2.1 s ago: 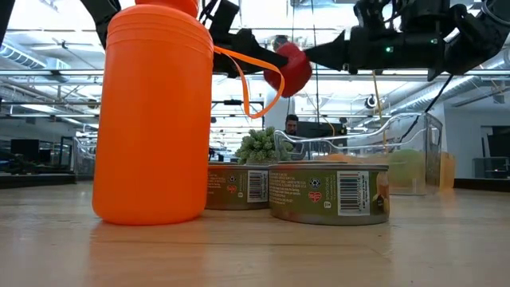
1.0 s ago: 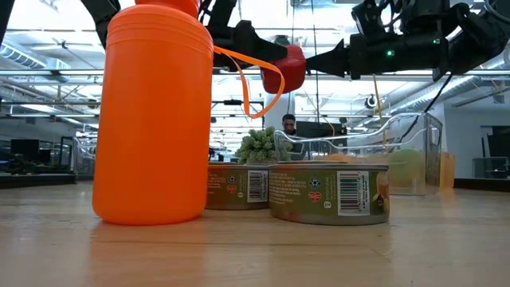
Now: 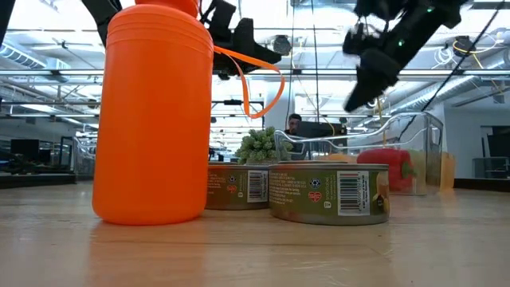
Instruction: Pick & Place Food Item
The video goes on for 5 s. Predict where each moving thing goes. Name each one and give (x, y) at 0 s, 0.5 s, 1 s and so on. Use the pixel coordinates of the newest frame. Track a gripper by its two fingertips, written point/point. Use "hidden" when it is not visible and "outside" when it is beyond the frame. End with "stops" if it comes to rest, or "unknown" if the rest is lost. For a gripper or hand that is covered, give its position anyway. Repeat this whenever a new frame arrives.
red bell pepper: (385, 169) (385, 169) (388, 168) (374, 126) (372, 123) (379, 147) (382, 160) stops
robot's left gripper: (278, 58)/(282, 56) (273, 75)/(285, 66) (272, 77)/(285, 69) (272, 78)/(285, 69) (272, 80)/(285, 72) (272, 80)/(285, 72) (272, 81)/(285, 73) (232, 67)/(242, 61) (82, 91)/(96, 56) outside (5, 141)/(22, 131)
robot's right gripper: (345, 113)/(348, 115) (375, 157)/(372, 154) (387, 175)/(384, 171) (364, 136)/(364, 137) (368, 120)/(379, 116) (361, 156)/(372, 153) (354, 139)/(369, 137) (350, 93)/(359, 103) (349, 81)/(356, 93) stops

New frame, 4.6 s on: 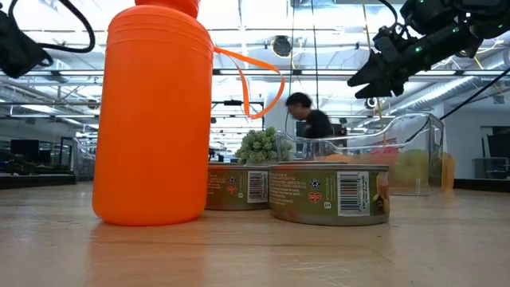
green pear: hidden (11, 162) hidden hidden hidden hidden (90, 165) (81, 166) (61, 167) (29, 165) (25, 165)
robot's left gripper: outside (30, 141)/(49, 132) (23, 129)/(44, 110) outside (39, 146)/(54, 149) outside (54, 151)/(83, 143) (82, 151)/(120, 143) (65, 166)/(111, 159) (9, 169)/(55, 160) (35, 172)/(12, 156)

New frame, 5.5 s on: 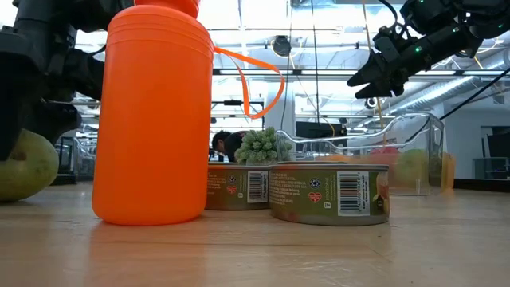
green pear: (14, 164) (20, 165) hidden hidden hidden (292, 8) (291, 8) (289, 9) (288, 12) (327, 67) (362, 106)
robot's left gripper: (27, 172)/outside (38, 177)/(21, 173) (98, 154)/(93, 149) (202, 37)/(208, 23) (285, 12)/outside outside (290, 3)/outside (291, 4)/outside (295, 5)/outside outside (251, 50)/(257, 30)
robot's right gripper: (347, 85)/(354, 96) (347, 85)/(354, 96) (347, 85)/(354, 96) (347, 85)/(354, 96) (344, 78)/(343, 95) (344, 37)/(332, 42) (311, 36)/(312, 23) (295, 4)/outside (290, 1)/outside (302, 50)/(311, 45) (370, 114)/(387, 111)

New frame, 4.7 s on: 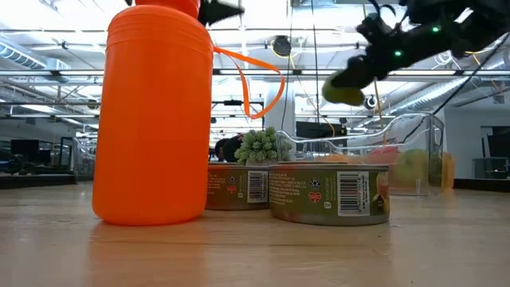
green pear: (343, 89) (375, 117) (406, 144) (419, 155) stops
robot's left gripper: (246, 15)/outside (254, 66)/(262, 49) (259, 70)/(268, 54) (259, 71)/(268, 54) (257, 71)/(264, 48) (207, 41)/(214, 19) (11, 9)/outside outside outside outside outside
robot's right gripper: (332, 82)/(343, 76) (388, 127)/(407, 124) (390, 135)/(413, 130) (369, 121)/(388, 120) (349, 63)/(346, 82) (350, 71)/(345, 88) (347, 72)/(343, 89) (346, 68)/(345, 93) (345, 74)/(343, 101) (340, 67)/(336, 95) (340, 67)/(335, 95)

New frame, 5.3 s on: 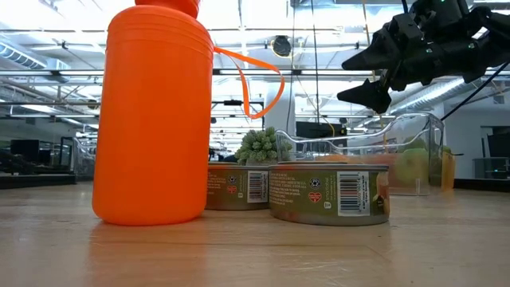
robot's left gripper: outside outside outside outside outside (195, 16)/(207, 14) (134, 57)/(148, 56) (118, 94)/(133, 93) (110, 103)/(125, 103) (110, 117)/(126, 119) (106, 118)/(130, 121)
robot's right gripper: (340, 67)/(335, 95) (341, 70)/(336, 98) (343, 79)/(339, 106) stops

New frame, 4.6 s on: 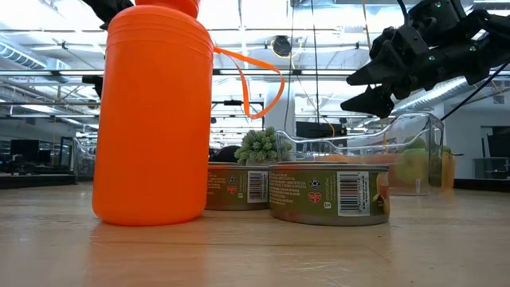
orange water bottle: (155, 108) (155, 108) (155, 108) (155, 108) (155, 108) (155, 108) (152, 107) (156, 90) (166, 61) (152, 66) (132, 78)
robot's left gripper: (110, 117)/(126, 120) (106, 118)/(130, 121) (113, 84)/(135, 82) (151, 19)/outside outside outside (169, 15)/outside (175, 32)/outside (185, 11)/outside outside (130, 22)/(146, 20)

